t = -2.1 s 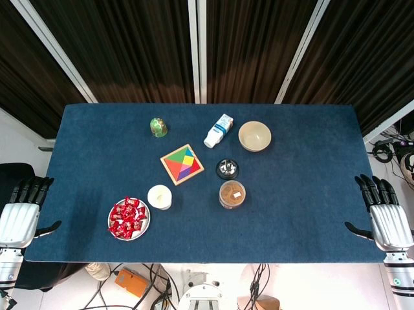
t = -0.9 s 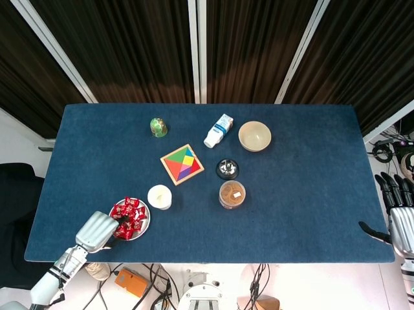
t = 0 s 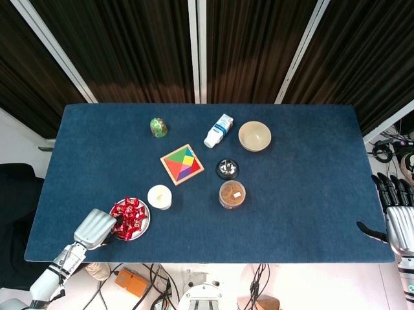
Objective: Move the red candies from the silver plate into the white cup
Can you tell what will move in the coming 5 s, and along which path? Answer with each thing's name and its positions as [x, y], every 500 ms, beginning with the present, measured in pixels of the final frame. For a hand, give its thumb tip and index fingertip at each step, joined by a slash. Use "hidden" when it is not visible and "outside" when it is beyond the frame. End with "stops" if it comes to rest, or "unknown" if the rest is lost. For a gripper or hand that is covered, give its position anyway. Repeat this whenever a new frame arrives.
red wrapped candy 1: [118, 228] [127, 217] [148, 200] [161, 196] [163, 200] stops
red wrapped candy 2: [136, 225] [136, 225] [136, 225] [136, 225] [136, 225] [135, 225] [134, 225] [133, 225] [129, 215] [146, 203] [158, 198]
left robot hand: [116, 234]/[122, 219] [128, 224]/[132, 210] [149, 207]/[150, 195] [155, 202]/[160, 183] [139, 215]/[147, 189] [126, 229]/[132, 209] [129, 231]/[135, 216] [130, 229]/[136, 219] [131, 219]/[134, 210] [143, 206]/[146, 196] [150, 200]/[154, 188]
right robot hand: [358, 223]/[373, 176] [359, 223]/[375, 176] [361, 223]/[378, 176] [363, 222]/[380, 175] [361, 220]/[378, 172] [360, 219]/[375, 171] [360, 219]/[376, 172] [360, 220]/[376, 172] [361, 220]/[378, 172] [363, 220]/[381, 173] [365, 221]/[383, 174]

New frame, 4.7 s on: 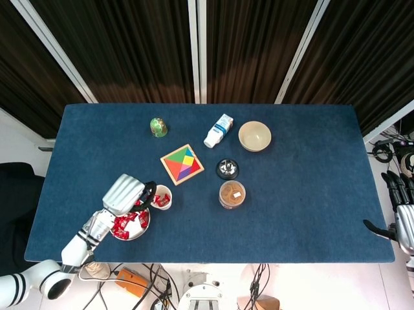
red wrapped candy 2: [155, 200] [159, 197] [163, 196] stops
red wrapped candy 3: [123, 224] [123, 224] [123, 224] [123, 224] [122, 223] [121, 223] [121, 221] [133, 209] [154, 197] [162, 197] [162, 199]
left robot hand: [149, 201]/[153, 192] [150, 199]/[154, 185] [145, 201]/[148, 184] [120, 221]/[123, 203] [121, 229]/[124, 212] [124, 228]/[125, 215] [126, 225]/[126, 213] [137, 214]/[139, 202] [156, 203]/[158, 191] [157, 201]/[161, 185] [129, 211]/[132, 191]

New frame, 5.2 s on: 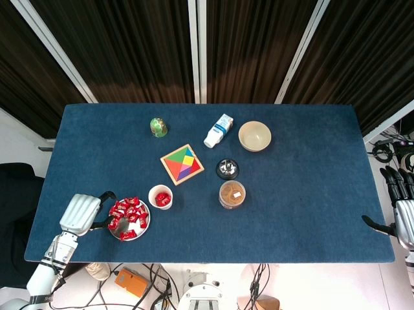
red wrapped candy 4: [115, 224] [115, 223] [117, 223] [117, 221] [116, 219] [121, 209] [143, 201] [163, 197] stops
red wrapped candy 5: [118, 214] [118, 215] [119, 218] [122, 221] [125, 225] stops
left robot hand: [113, 218]/[115, 198] [113, 230]/[113, 210] [118, 231]/[119, 212] [118, 227]/[119, 213] [119, 223]/[120, 213] [126, 213]/[127, 204] [148, 201]/[149, 191] [156, 199]/[158, 186] [135, 211]/[139, 192] [124, 227]/[127, 210] [127, 233]/[130, 219]

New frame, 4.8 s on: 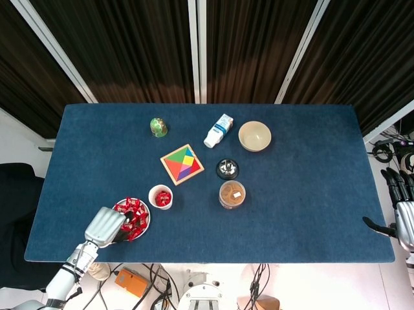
red wrapped candy 5: [127, 227] [127, 228] [128, 212] [151, 202] [158, 198] stops
left robot hand: [127, 233]/[131, 217] [127, 233]/[130, 222] [132, 217]/[133, 206] [153, 208]/[156, 197] [158, 204]/[162, 193] [157, 204]/[161, 191] [150, 202]/[154, 187] [133, 207]/[136, 191] [125, 219]/[130, 202] [127, 219]/[131, 205] [127, 216]/[129, 205]

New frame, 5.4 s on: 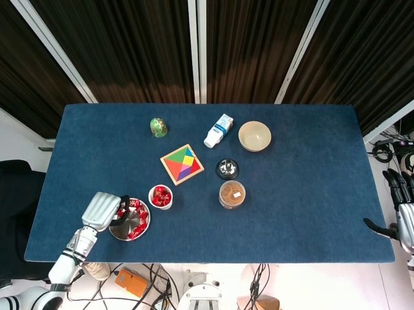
red wrapped candy 6: [122, 211] [139, 202] [159, 195] stops
red wrapped candy 7: [122, 209] hidden hidden hidden [121, 211] [121, 211] [120, 210] [125, 204] [150, 195] [158, 193] [160, 194]
left robot hand: [127, 212]/[127, 204] [147, 203]/[147, 194] [162, 200]/[164, 189] [148, 203]/[150, 188] [127, 208]/[127, 194] [122, 217]/[124, 204] [121, 215]/[122, 204] [127, 209]/[128, 199] [151, 200]/[154, 189] [161, 198]/[164, 189] [143, 191]/[146, 173]

